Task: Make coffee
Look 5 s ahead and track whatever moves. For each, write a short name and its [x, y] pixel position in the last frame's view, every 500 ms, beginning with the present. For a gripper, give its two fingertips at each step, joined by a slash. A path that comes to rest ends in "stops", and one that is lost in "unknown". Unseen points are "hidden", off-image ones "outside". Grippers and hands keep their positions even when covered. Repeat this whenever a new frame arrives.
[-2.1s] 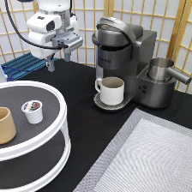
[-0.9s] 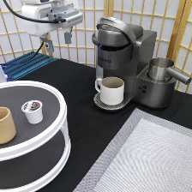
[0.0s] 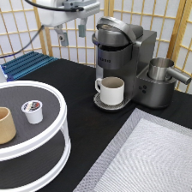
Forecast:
grey coffee machine lid with silver handle: [116, 32] [116, 32] [116, 31] [117, 27] [118, 23] [119, 21] [120, 19] stops
robot gripper: [65, 46]/[82, 37] [80, 46]/[96, 36] [86, 40]/[102, 30] [94, 26]/[110, 17] [99, 11]/[117, 4] [98, 4]/[117, 0] [98, 1]/[117, 0] [87, 12]/[108, 10] [75, 26]/[97, 23] [62, 40]/[85, 35] [44, 61]/[73, 53]

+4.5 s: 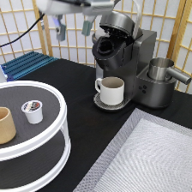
white coffee pod: [33, 112] [33, 112] [33, 112] [33, 112] [33, 112] [33, 112] [33, 112] [33, 112] [33, 112] [33, 110] [34, 108]
robot gripper: [62, 40]/[85, 35] [44, 61]/[73, 53] [28, 80]/[62, 72] [21, 87]/[57, 86] [22, 83]/[56, 91] [22, 88]/[52, 101] [21, 95]/[49, 107] [17, 100]/[44, 111] [18, 105]/[44, 116] [21, 105]/[44, 115] [26, 103]/[43, 111]

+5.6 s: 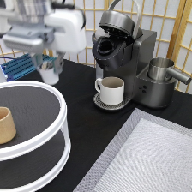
white coffee pod: [48, 73] [73, 49] [88, 37] [95, 34] [103, 31] [102, 38] [101, 46] [103, 47] [105, 46] stops
robot gripper: [39, 68]/[57, 74] [63, 46]/[81, 48] [78, 35]/[94, 36] [87, 32]/[101, 34] [97, 28]/[108, 32] [96, 36]/[108, 39] [96, 44]/[107, 48] [98, 45]/[110, 50] [99, 44]/[113, 50] [96, 35]/[113, 41] [94, 25]/[112, 29]

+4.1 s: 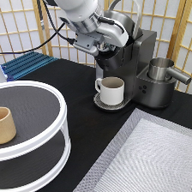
white coffee pod: [105, 46] [105, 46] [105, 45] [105, 45] [105, 45] [105, 45] [109, 44] [111, 46] hidden hidden hidden
grey coffee machine lid with silver handle: [120, 19] [120, 19] [120, 19] [120, 19] [120, 19] [120, 19] [118, 23] [117, 28] [116, 32] stops
robot gripper: [97, 44]/[114, 50] [96, 33]/[113, 39] [94, 22]/[112, 27] [96, 6]/[117, 8] [100, 3]/[122, 4] [101, 9]/[121, 7] [100, 18]/[120, 18] [97, 27]/[117, 30] [92, 32]/[111, 38] [89, 11]/[109, 15] [95, 8]/[116, 10]

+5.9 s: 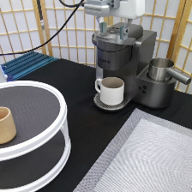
robot gripper: [104, 34]/[123, 40] [103, 32]/[122, 38] [101, 26]/[122, 31] [99, 15]/[124, 17] [98, 18]/[126, 15] [99, 20]/[124, 15] [98, 23]/[120, 17] [97, 26]/[116, 20] [95, 30]/[111, 23] [96, 38]/[112, 29] [97, 40]/[112, 32]

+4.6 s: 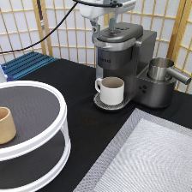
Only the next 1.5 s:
robot gripper: [97, 39]/[112, 30] [97, 40]/[112, 32] [96, 35]/[112, 27] [87, 27]/[105, 19]

